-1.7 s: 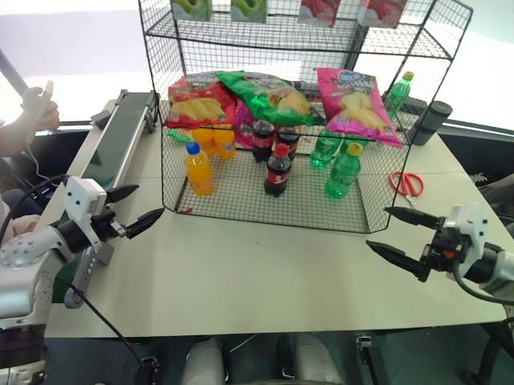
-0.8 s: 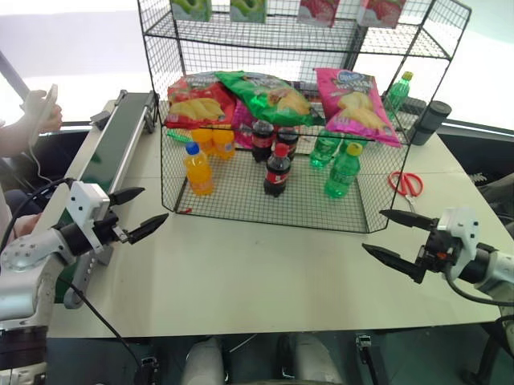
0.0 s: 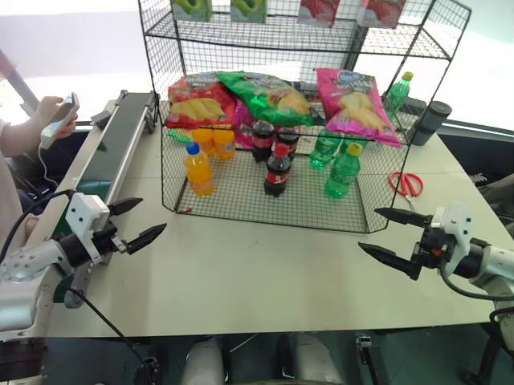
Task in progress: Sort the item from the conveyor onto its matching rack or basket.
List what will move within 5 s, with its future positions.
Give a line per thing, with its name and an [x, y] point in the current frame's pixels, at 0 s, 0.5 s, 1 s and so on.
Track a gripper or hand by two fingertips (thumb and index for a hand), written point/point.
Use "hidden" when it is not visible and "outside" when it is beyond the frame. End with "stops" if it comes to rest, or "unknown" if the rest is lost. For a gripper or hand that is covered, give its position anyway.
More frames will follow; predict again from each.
pink chip bag: [355, 107] [350, 109] [345, 112] [159, 100] [95, 74] [126, 96] [128, 108] [121, 121] [112, 137] [102, 159] [88, 185]
left gripper: [144, 199]/[167, 223] [145, 199]/[169, 223] [147, 200]/[171, 224] [152, 199]/[175, 224] [157, 199]/[179, 224] [153, 193]/[175, 219] [151, 197]/[174, 224] [151, 200]/[174, 226] [122, 204]/[150, 232] [62, 217]/[95, 248] [36, 228]/[65, 260]
right gripper: [373, 210]/[357, 242] [371, 212]/[356, 245] [368, 215]/[354, 247] [368, 213]/[353, 246] [365, 212]/[350, 246] [358, 207]/[343, 240] [350, 208]/[337, 242] [346, 206]/[334, 241] [321, 204]/[312, 239] [278, 206]/[273, 244] [266, 211]/[264, 251]
hand on the left: [62, 99]/[76, 115] outside outside outside [24, 92]/[34, 104] [21, 81]/[31, 99] [21, 77]/[30, 98] [26, 83]/[39, 101] [31, 87]/[45, 103] [36, 88]/[50, 104] [41, 90]/[55, 106]
hand on the right: [34, 216]/[35, 225] [169, 155]/[173, 155] [305, 95]/[310, 85] outside [93, 66]/[101, 58] [135, 103]/[140, 96] [147, 116]/[151, 109] [74, 140]/[74, 131] [28, 178]/[25, 176] [43, 206]/[39, 218] [40, 208]/[37, 219]

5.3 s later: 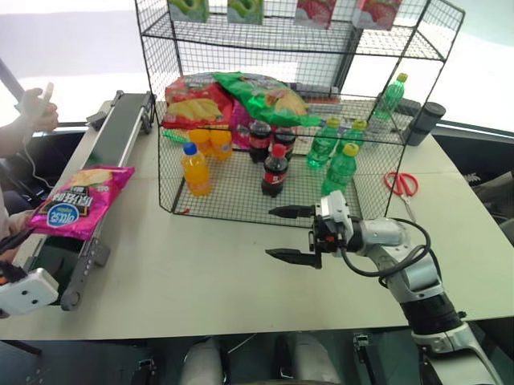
pink chip bag: [80, 202] [68, 235] [66, 229] [98, 202] [159, 214] [233, 233] [238, 236] [243, 229] [293, 201] [367, 142] [380, 117]
left gripper: [36, 228]/[64, 258] [44, 225]/[64, 255] [67, 237]/[64, 243] [94, 209]/[91, 208] [156, 214]/[152, 211] [217, 228]/[214, 225] [222, 232]/[219, 229] [226, 226]/[223, 224] [215, 218]/[208, 219] [221, 183]/[232, 208] [241, 168]/[256, 196]
right gripper: [267, 212]/[265, 251] [271, 213]/[267, 251] [273, 210]/[268, 249] [279, 207]/[274, 245] [288, 211]/[288, 249] [294, 228]/[302, 266] [291, 244]/[291, 280] [283, 244]/[279, 249] [319, 227]/[316, 231] [384, 175]/[381, 178] [408, 136]/[406, 139]
hand on the left: [41, 90]/[55, 106] [42, 91]/[55, 107] [39, 93]/[54, 109] [33, 96]/[48, 112] [37, 97]/[52, 113] [39, 99]/[54, 114] [41, 97]/[55, 112] [43, 96]/[57, 111] [45, 95]/[59, 111] [50, 93]/[65, 109] [44, 95]/[59, 111]
hand on the right: [35, 212]/[34, 222] [41, 208]/[37, 219] [37, 216]/[35, 225] outside outside [37, 217]/[35, 225] [39, 215]/[36, 225] [40, 214]/[38, 224] [42, 214]/[39, 223] [46, 211]/[42, 221] [42, 214]/[38, 223]

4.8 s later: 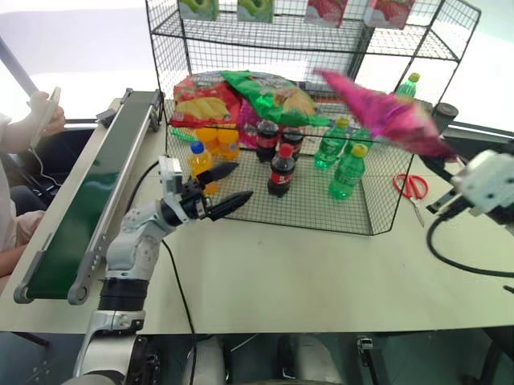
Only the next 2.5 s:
pink chip bag: [387, 116] [369, 117] [361, 97] [361, 94] [361, 102] [360, 104]
left gripper: [239, 163]/[254, 191] [243, 176]/[260, 204] [247, 178]/[265, 207] [251, 182]/[270, 211] [246, 185]/[265, 214] [216, 183]/[238, 207]
right gripper: [410, 142]/[408, 145] [404, 126]/[402, 131] [395, 101]/[393, 106] [393, 90]/[376, 116] [389, 104]/[361, 144] [389, 143]/[365, 177]
hand on the left: [48, 94]/[63, 110] [39, 98]/[53, 113] [39, 97]/[54, 113] [39, 97]/[54, 112] [41, 96]/[56, 111] [45, 95]/[59, 111]

